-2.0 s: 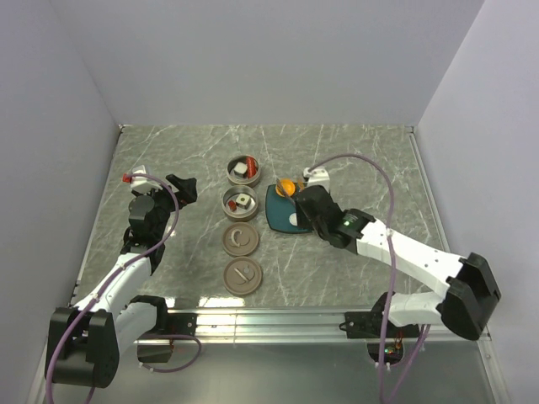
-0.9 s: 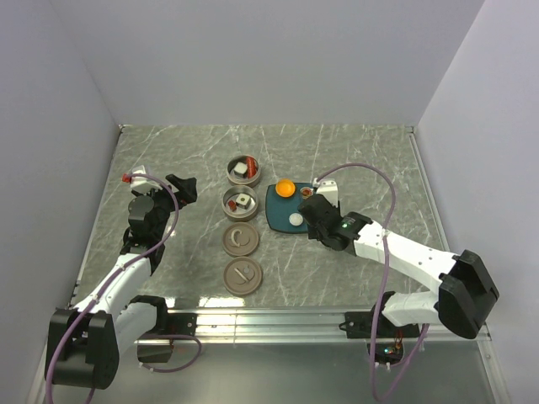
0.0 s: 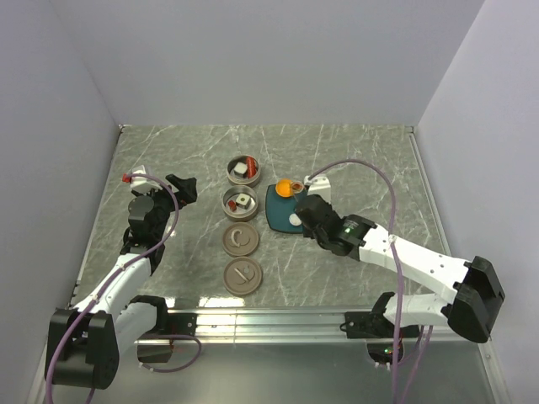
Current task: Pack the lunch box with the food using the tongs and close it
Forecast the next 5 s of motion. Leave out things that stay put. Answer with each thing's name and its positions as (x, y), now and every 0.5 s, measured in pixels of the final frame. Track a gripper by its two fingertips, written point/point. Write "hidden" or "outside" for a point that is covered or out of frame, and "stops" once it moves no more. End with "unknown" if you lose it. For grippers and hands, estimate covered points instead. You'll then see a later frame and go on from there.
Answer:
metal tongs: (307, 211) (283, 219) (272, 221) (266, 219) (277, 219) (287, 227) (296, 235) (296, 236) (296, 236) (296, 225) (294, 207)
brown and white food roll: (296, 187) (261, 201) (250, 205) (239, 208) stops
robot's right gripper: (307, 222)/(317, 220) (279, 233)/(287, 229) (260, 229)/(271, 223) (262, 223)/(278, 215) (291, 216)/(307, 212) (293, 216)/(308, 212) (294, 246)/(320, 240) (288, 256)/(313, 249) (297, 255)/(309, 252) (298, 240)/(309, 238) (290, 218)/(303, 214)

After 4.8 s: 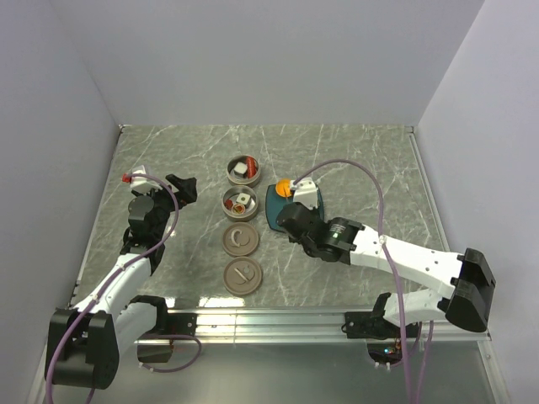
metal tongs: (295, 214) (294, 204) (294, 207) (293, 206) (292, 201) (278, 183) (264, 184) (259, 184) (254, 192) (258, 195) (259, 195)
round orange food piece: (286, 188) (286, 188) (286, 187) (285, 184) (284, 178) (266, 159) (250, 162) (243, 162) (237, 168) stops
robot's right gripper: (294, 225)/(306, 222) (289, 215)/(303, 212) (288, 222)/(302, 218) (290, 223)/(303, 220) (294, 222)/(301, 220) (275, 188)/(281, 186) (263, 195)/(268, 192) (255, 194)/(262, 191) (250, 199)/(265, 191) (254, 201)/(274, 191) (268, 208)/(289, 197)

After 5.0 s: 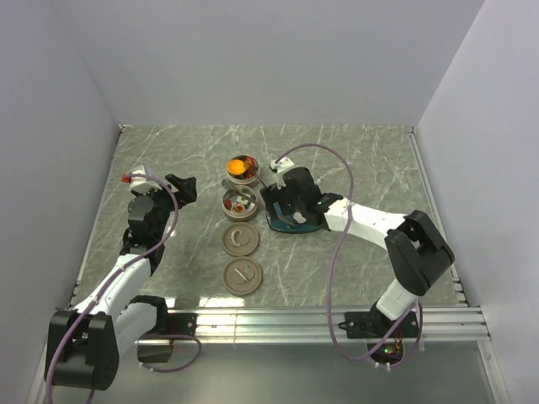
metal tongs: (259, 195) (259, 195) (261, 193) (271, 195) (283, 197) (302, 219) (314, 238) (311, 242) (310, 244) (307, 240) (296, 228)
robot's right gripper: (268, 208)/(289, 196) (262, 211)/(282, 198) (265, 212)/(278, 203) (269, 209)/(276, 205) (278, 205)/(286, 201) (301, 233)/(312, 230) (312, 247)/(324, 245) (311, 251)/(322, 249) (311, 254)/(322, 251) (307, 255)/(316, 252) (299, 242)/(308, 239)

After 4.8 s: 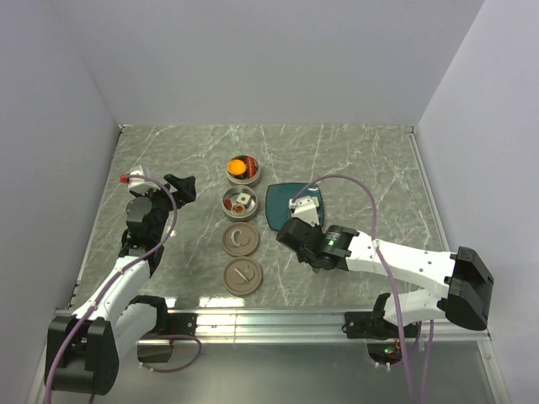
metal tongs: (304, 233) (284, 221) (261, 213) (246, 213) (250, 212) (285, 209) (314, 216) (320, 220) (319, 224) (318, 226) (310, 220)
square white sushi piece: (312, 203) (312, 203) (312, 203) (312, 203) (312, 203) hidden (312, 203) (312, 203) (312, 203) hidden (296, 191)
robot's right gripper: (303, 248)/(311, 245) (289, 232)/(297, 229) (258, 224)/(266, 220) (250, 223)/(259, 217) (251, 222)/(262, 215) (282, 219)/(294, 215) (315, 231)/(328, 229) (317, 231)/(331, 229) (315, 233)/(330, 230) (316, 235)/(327, 233) (315, 229)/(324, 227)

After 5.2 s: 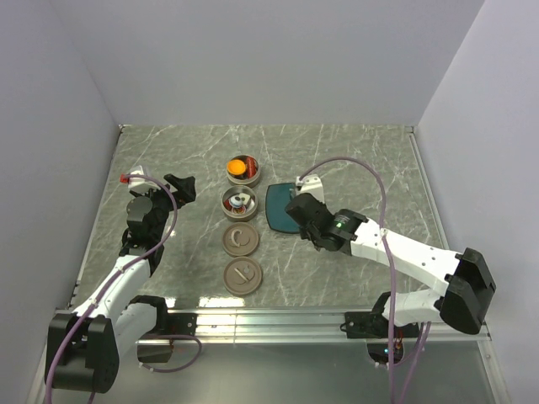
metal tongs: (305, 215) (280, 217) (263, 219) (261, 220) (258, 220) (260, 215) (296, 219) (315, 236) (317, 242) stops
square white sushi piece: (296, 191) (266, 196) (246, 200) (245, 200) (244, 203) stops
robot's right gripper: (306, 225)/(315, 223) (273, 225)/(281, 221) (264, 230)/(272, 225) (263, 230)/(271, 225) (261, 230)/(272, 224) (261, 226)/(277, 218) (293, 232)/(311, 227) (315, 252)/(330, 249) stops

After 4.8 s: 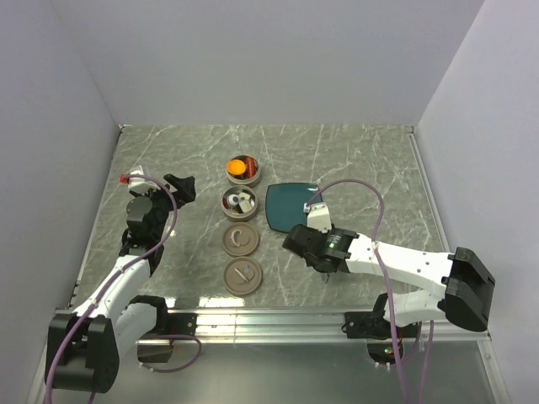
metal tongs: (318, 244) (317, 244) (316, 245) (303, 230) (280, 205) (268, 192) (268, 189) (275, 186) (283, 183) (305, 183) (332, 188)
robot's right gripper: (316, 253)/(329, 251) (313, 254)/(325, 251) (315, 255)/(325, 252) (308, 241)/(316, 239) (278, 212)/(286, 209) (269, 205)/(276, 202) (267, 201)/(274, 198) (264, 198)/(275, 193) (270, 198)/(281, 193) (301, 197)/(314, 194) (335, 205)/(348, 205)

